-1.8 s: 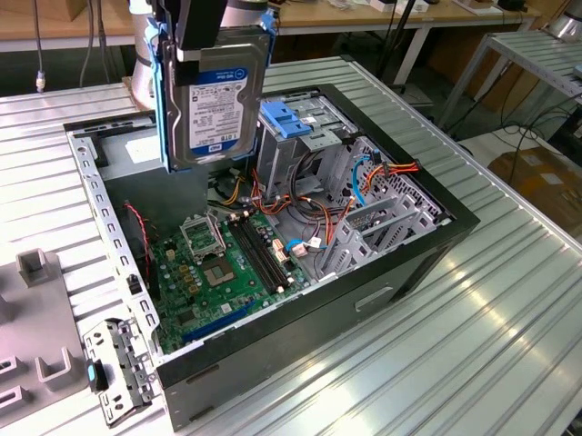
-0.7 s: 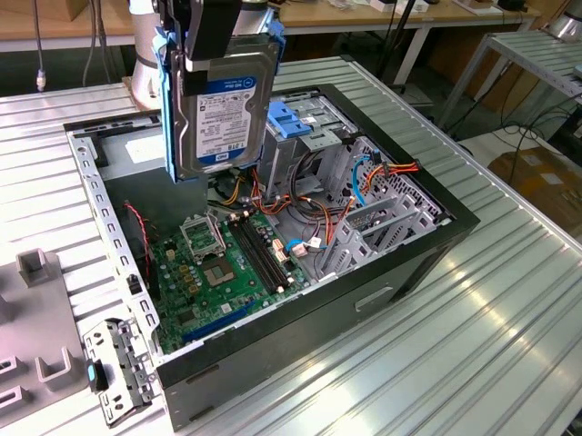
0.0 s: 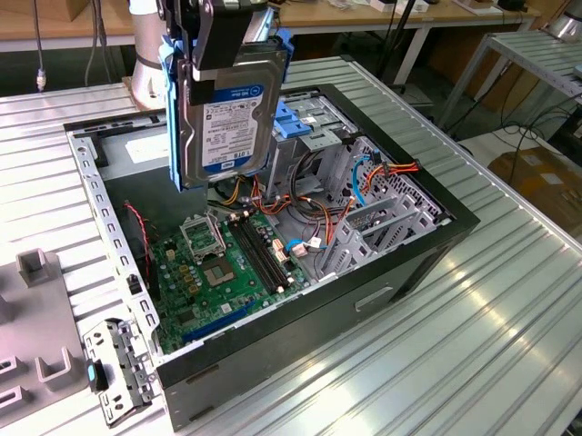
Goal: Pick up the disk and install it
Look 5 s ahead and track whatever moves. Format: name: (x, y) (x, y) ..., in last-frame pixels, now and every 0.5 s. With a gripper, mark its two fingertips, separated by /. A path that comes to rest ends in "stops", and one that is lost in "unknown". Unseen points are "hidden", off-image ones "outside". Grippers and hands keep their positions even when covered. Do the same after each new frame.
hard disk in blue caddy: (227, 113) (239, 112) (248, 112) (252, 111) (256, 111) (260, 110) (264, 111) (271, 117) (277, 122) (284, 128) (292, 131)
gripper: (191, 85)/(203, 102) (201, 86)/(214, 103) (216, 83)/(229, 100) (228, 82)/(241, 98) (229, 82)/(242, 98) (229, 82)/(242, 98) (229, 82)/(242, 99) (234, 88)/(247, 104) (241, 96)/(255, 114) (252, 101)/(266, 119) (263, 102)/(277, 119)

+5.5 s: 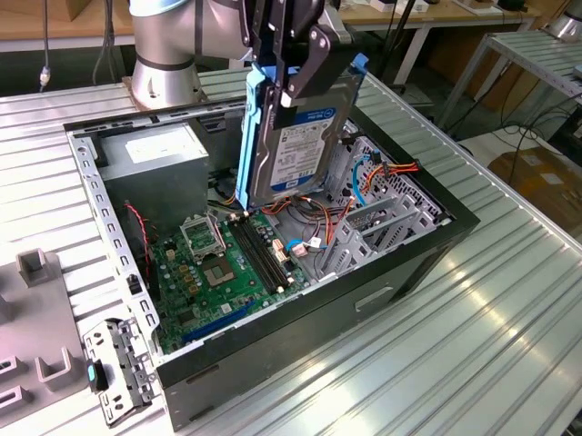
hard disk in blue caddy: (300, 134) (309, 141) (319, 144) (330, 145) (340, 145) (345, 145) (361, 148) (380, 152) (390, 152) (398, 154) (405, 155)
gripper: (269, 107)/(284, 125) (278, 116)/(293, 134) (290, 119)/(306, 137) (303, 118)/(319, 136) (315, 117)/(331, 134) (321, 117)/(337, 134) (322, 116)/(338, 133) (363, 125)/(380, 141) (374, 124)/(392, 141) (385, 124)/(402, 140) (392, 127)/(409, 142)

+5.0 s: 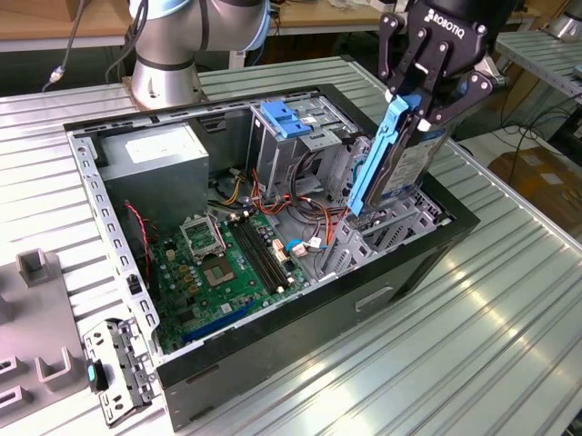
hard disk in blue caddy: (405, 155) (406, 163) (406, 166) (405, 169) (403, 170) (402, 172) (400, 176) (398, 179) (396, 183) (392, 188) (389, 194)
gripper: (392, 127)/(409, 142) (393, 134)/(410, 150) (393, 139)/(410, 154) (392, 141)/(409, 156) (391, 141)/(408, 157) (389, 144)/(406, 159) (388, 147)/(404, 163) (386, 151)/(402, 167) (383, 156)/(399, 172) (380, 162)/(396, 178) (376, 170)/(391, 185)

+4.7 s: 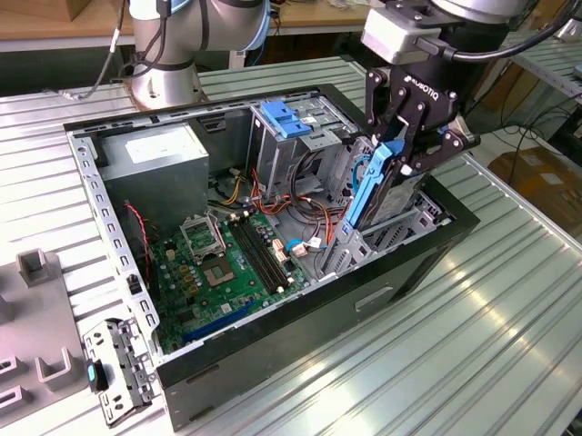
hard disk in blue caddy: (391, 191) (388, 197) (384, 203) (381, 208) (378, 214) (376, 217) (376, 218) (374, 224) (366, 242) stops
gripper: (379, 165)/(394, 180) (374, 173)/(389, 188) (371, 179)/(386, 194) (369, 185)/(383, 200) (365, 192)/(379, 207) (363, 195)/(377, 210) (363, 195)/(377, 210) (364, 195)/(377, 210) (361, 195)/(378, 214) (365, 203)/(372, 210) (368, 206)/(368, 207)

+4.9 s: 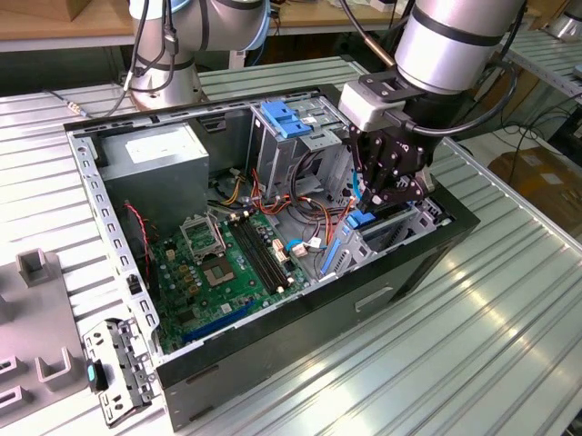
gripper: (368, 206)/(368, 207) (368, 207)/(368, 207) (368, 207)/(368, 207) (368, 207)/(368, 207) (372, 205)/(372, 205) (374, 204)/(375, 204) (376, 203)/(376, 203) (376, 203)/(376, 203) (377, 203)/(377, 203) (381, 201)/(381, 201) (384, 196)/(384, 196)

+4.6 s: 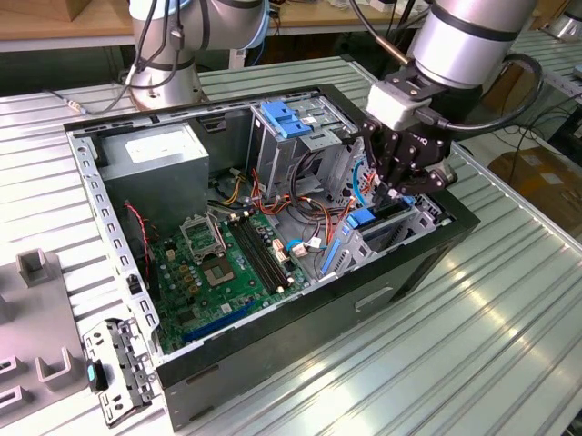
gripper: (381, 201)/(381, 201) (384, 196)/(384, 196) (385, 195)/(386, 196) (393, 192)/(393, 192) (403, 188)/(403, 188) (407, 182)/(407, 182) (409, 180)/(410, 180) (412, 178)/(412, 179) (415, 175)/(416, 176) stops

